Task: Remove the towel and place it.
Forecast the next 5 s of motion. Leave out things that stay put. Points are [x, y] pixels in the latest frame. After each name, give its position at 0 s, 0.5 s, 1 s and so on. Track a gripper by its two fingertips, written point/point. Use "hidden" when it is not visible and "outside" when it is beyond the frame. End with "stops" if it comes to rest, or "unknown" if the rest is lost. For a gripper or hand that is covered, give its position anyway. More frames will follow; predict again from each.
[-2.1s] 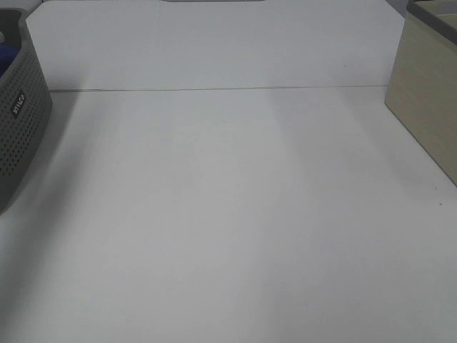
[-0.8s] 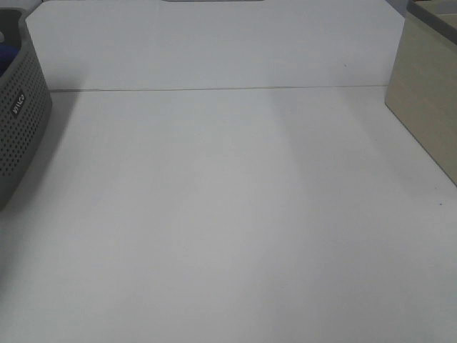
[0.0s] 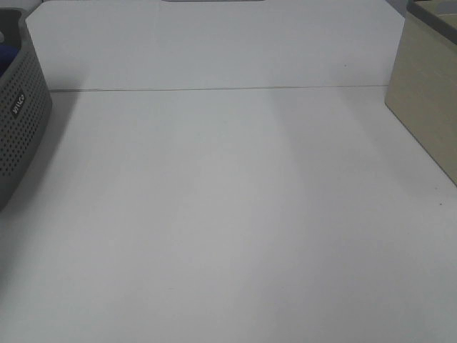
blue towel: [6, 58] [6, 58] [6, 58] [15, 58] [34, 57] [38, 68] [77, 79] [85, 83] [87, 83] [87, 83] [91, 83]
right gripper: outside outside outside outside outside [430, 218]/[438, 167] [325, 144]/[343, 94] [263, 126]/[274, 79] [180, 132]/[189, 82] [135, 126]/[149, 94] [134, 117]/[140, 107]

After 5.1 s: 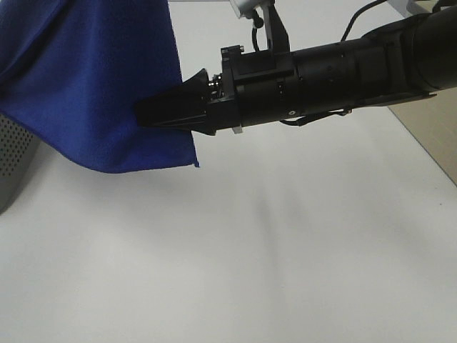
blue towel: [93, 83] [131, 61] [173, 53] [275, 80] [252, 86] [215, 65] [226, 50] [221, 49] [217, 49] stops
right gripper: [136, 114]/[139, 110] [220, 70]/[220, 64] [271, 43]/[269, 36] outside outside outside outside outside outside outside outside

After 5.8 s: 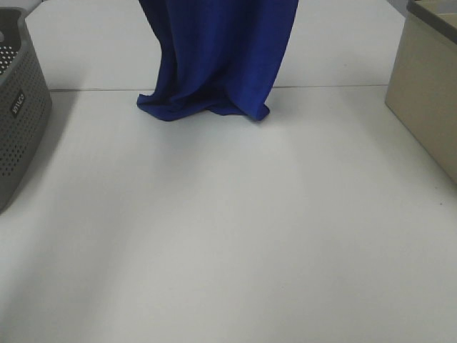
blue towel: [218, 54] [204, 58] [189, 61] [193, 75] [204, 98] [212, 153] [205, 215] [210, 245] [215, 257] stops
left gripper: outside outside outside outside [7, 26]/[10, 21] outside outside [3, 333]/[6, 327] outside outside outside
right gripper: outside outside outside outside [361, 32]/[357, 27] [383, 126]/[378, 118] [401, 224]/[395, 215] [408, 319]/[403, 311] outside outside outside

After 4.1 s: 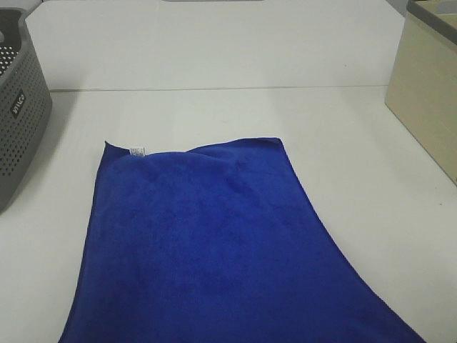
left gripper: outside outside outside outside outside outside outside outside [70, 316]/[110, 319] [58, 222]/[101, 230] [67, 160]/[113, 162]
right gripper: outside outside outside outside outside outside outside outside [342, 301]/[389, 306] [347, 176]/[390, 187] [344, 116]/[380, 132]

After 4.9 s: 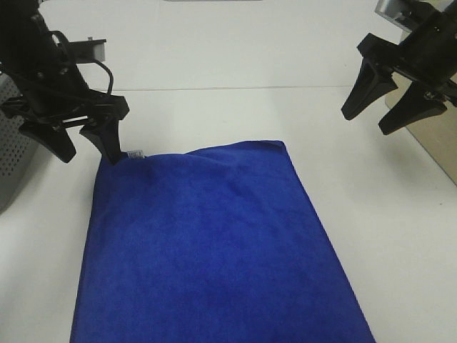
blue towel: [211, 256] [211, 256] [211, 256] [211, 256] [211, 256] [211, 256] [211, 256] [211, 254] [210, 250] [201, 230] [203, 225]
left gripper: [68, 160]/[114, 162] [64, 162]/[107, 157] [65, 165]/[105, 157] [74, 163]/[111, 154] [87, 163]/[123, 153] [94, 165]/[130, 155] [105, 164]/[139, 157] [124, 155]/[146, 153] [134, 142]/[142, 140] [135, 97]/[140, 95] [140, 86]/[145, 83]
right gripper: [346, 116]/[383, 132] [329, 115]/[361, 127] [316, 127]/[342, 136] [303, 139]/[325, 146] [290, 145]/[310, 151] [278, 146]/[297, 152] [267, 145]/[282, 150] [264, 144]/[272, 145] [268, 137]/[272, 140] [270, 101]/[274, 105] [271, 85]/[275, 89]

